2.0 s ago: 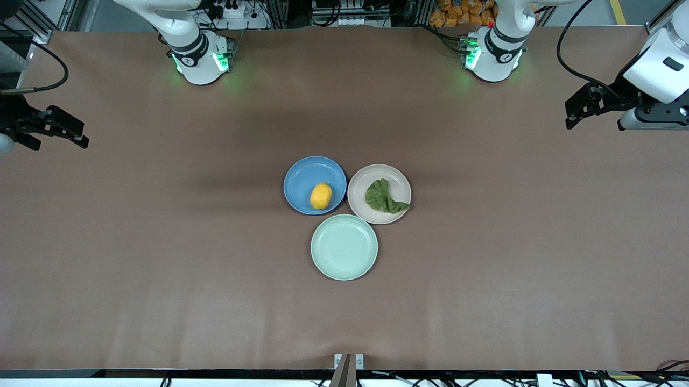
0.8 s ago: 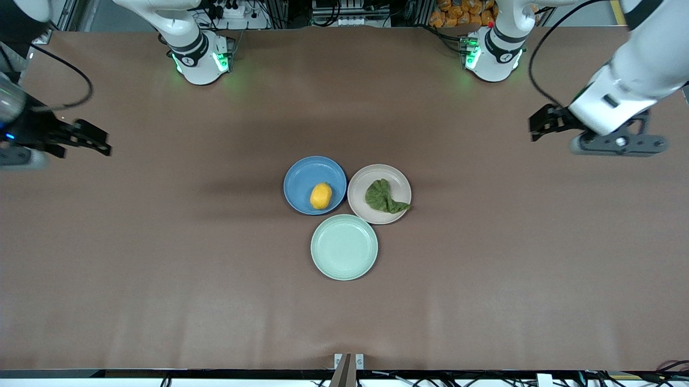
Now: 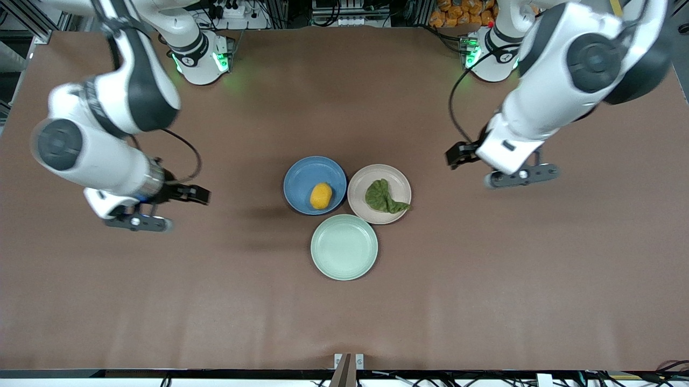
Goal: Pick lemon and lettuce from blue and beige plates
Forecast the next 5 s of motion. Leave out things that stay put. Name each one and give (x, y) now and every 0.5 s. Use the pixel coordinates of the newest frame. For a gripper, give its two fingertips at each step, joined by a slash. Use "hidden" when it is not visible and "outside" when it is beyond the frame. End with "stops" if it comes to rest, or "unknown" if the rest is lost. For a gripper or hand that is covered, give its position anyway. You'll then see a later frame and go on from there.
yellow lemon: (321, 196) (321, 196) (321, 196) (321, 196) (321, 196) (321, 196) (320, 197) (304, 203) (267, 213) (206, 224) (168, 233)
green lettuce leaf: (384, 197) (384, 197) (384, 197) hidden hidden hidden (389, 198) (421, 205) (478, 216) stops
robot's left gripper: (454, 166)/(491, 160) (394, 176)/(428, 170) (376, 191)/(405, 183) (370, 193)/(396, 182) (373, 195)/(392, 187) (376, 198)/(389, 192) (383, 201)/(383, 200) (419, 204)/(420, 204) (480, 216)/(480, 215) (487, 218)/(489, 217) (493, 227)/(514, 218)
robot's right gripper: (170, 197)/(205, 201) (233, 208)/(264, 216) (274, 203)/(302, 211) (295, 199)/(322, 207) (303, 197)/(330, 205) (305, 195)/(331, 202) (310, 195)/(327, 200) (303, 202)/(320, 207) (256, 211)/(276, 214) (193, 225)/(213, 226) (151, 232)/(171, 232)

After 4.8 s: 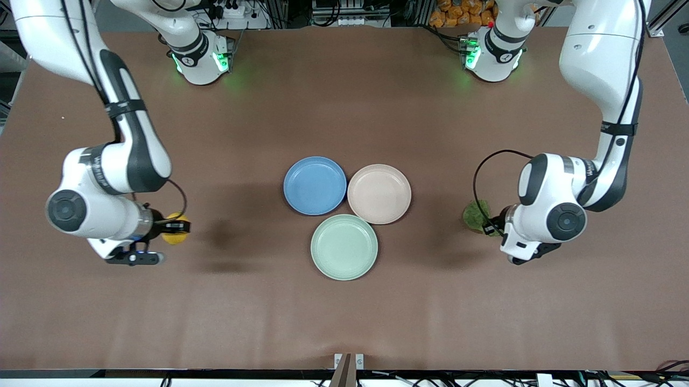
yellow lemon: (175, 229) (161, 238) (164, 239) (166, 244) stops
robot's left gripper: (489, 222)/(500, 217) (499, 225)/(529, 213) (520, 208)/(556, 199) (530, 195)/(569, 188) (537, 182)/(577, 175) (542, 167)/(583, 159) (547, 144)/(589, 136) (545, 143)/(587, 134) (537, 143)/(578, 135) (530, 145)/(571, 138) (517, 146)/(558, 141)
robot's right gripper: (166, 228)/(186, 229) (151, 237)/(170, 237) (153, 238)/(172, 238) (145, 237)/(175, 236) (128, 220)/(161, 215) (109, 193)/(146, 187) (63, 175)/(103, 171) (23, 149)/(66, 145) (15, 140)/(59, 136) (16, 140)/(61, 136) (21, 141)/(65, 136)

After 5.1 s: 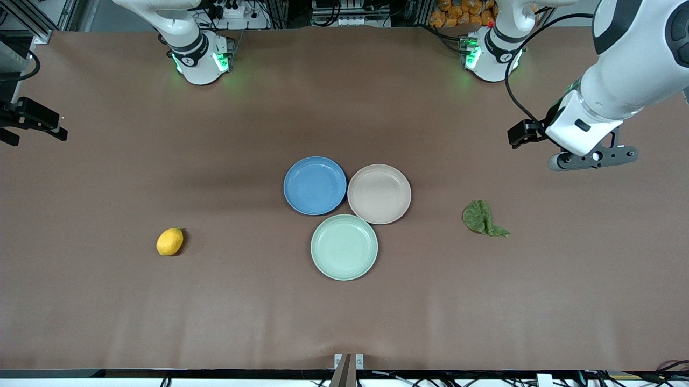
robot's left gripper: (515, 145)/(556, 140) (513, 144)/(555, 140) (517, 144)/(560, 141) (530, 147)/(575, 144) (544, 151)/(592, 151) (568, 155)/(616, 152) (579, 162)/(627, 158) (570, 153)/(616, 151) (569, 146)/(614, 146) (574, 144)/(619, 145) (575, 143)/(621, 143)

